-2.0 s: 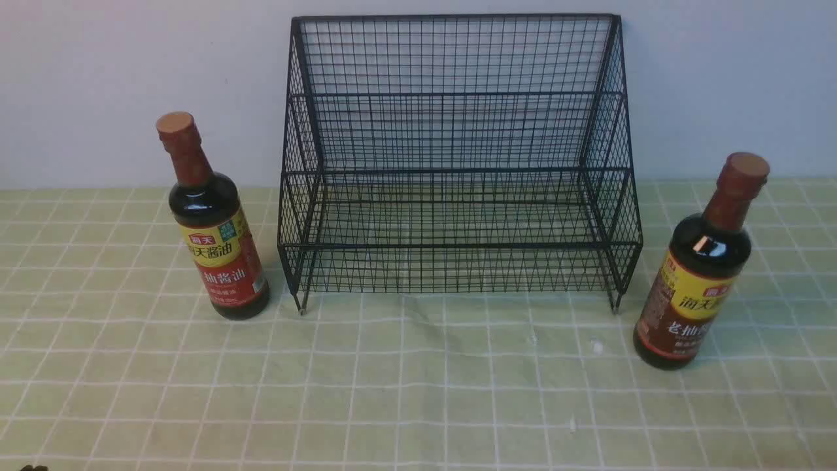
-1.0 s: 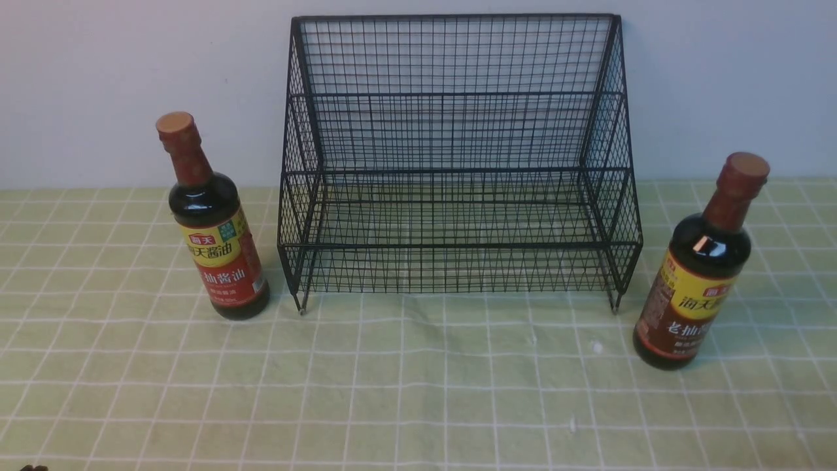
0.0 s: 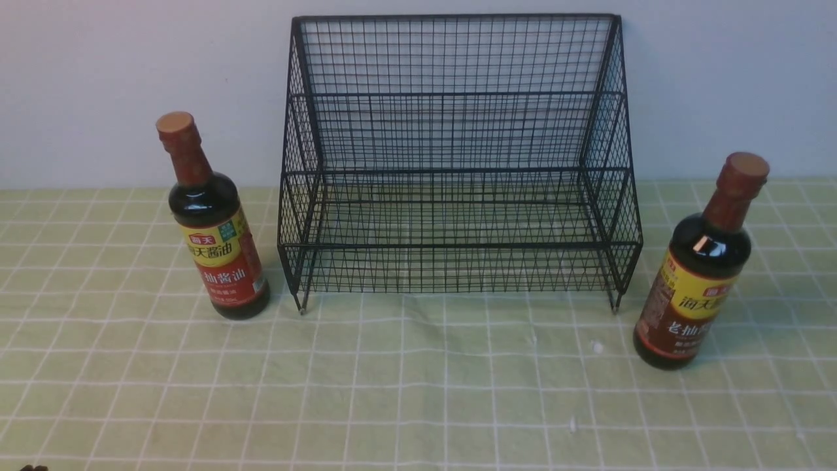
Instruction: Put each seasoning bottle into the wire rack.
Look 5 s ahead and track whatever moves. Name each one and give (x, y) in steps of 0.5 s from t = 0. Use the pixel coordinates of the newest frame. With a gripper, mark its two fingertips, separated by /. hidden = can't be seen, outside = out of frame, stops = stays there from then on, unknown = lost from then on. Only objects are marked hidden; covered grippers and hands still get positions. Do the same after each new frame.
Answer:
soy sauce bottle with brown and yellow label: (698, 268) (698, 268) (698, 268) (698, 268) (708, 266) (709, 228) (663, 125) (619, 138) (596, 176) (590, 182) (590, 182)
robot's right gripper: outside outside (722, 167)/(793, 164) (694, 191)/(755, 188) (711, 199)/(739, 197) (725, 137)/(756, 130) outside (608, 12)/(638, 4) (581, 75)/(608, 68) (572, 101)/(610, 92) outside

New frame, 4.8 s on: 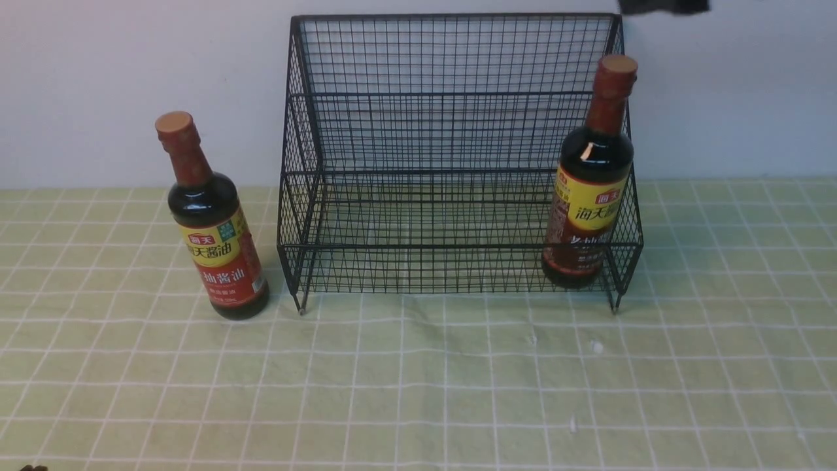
soy sauce bottle with red and yellow label: (213, 225) (213, 225) (213, 225) (213, 225) (213, 225) (213, 225) (213, 225) (211, 225) (205, 149) (225, 61) (288, 52)
robot's left gripper: outside (14, 437)/(14, 437) outside outside (80, 252)/(80, 252) (109, 118)/(164, 123) (144, 133)/(207, 138) (174, 154)/(203, 155) (143, 66)/(176, 69) outside outside
robot's right gripper: (620, 4)/outside outside outside outside outside outside outside outside outside stops

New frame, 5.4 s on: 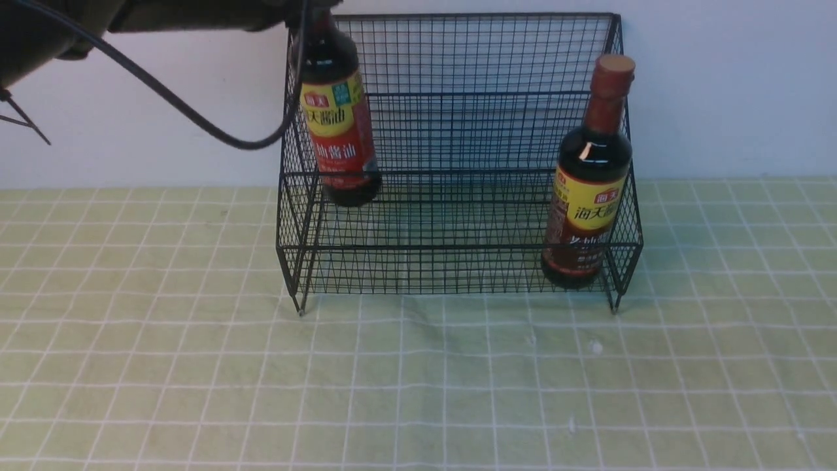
soy sauce bottle with red and yellow label: (335, 101) (345, 116) (356, 130) (366, 145) stops
robot's left gripper: outside (339, 55)/(364, 60) (329, 13)/(364, 20) outside (159, 38)/(159, 38) outside outside (21, 458)/(21, 458) outside stops

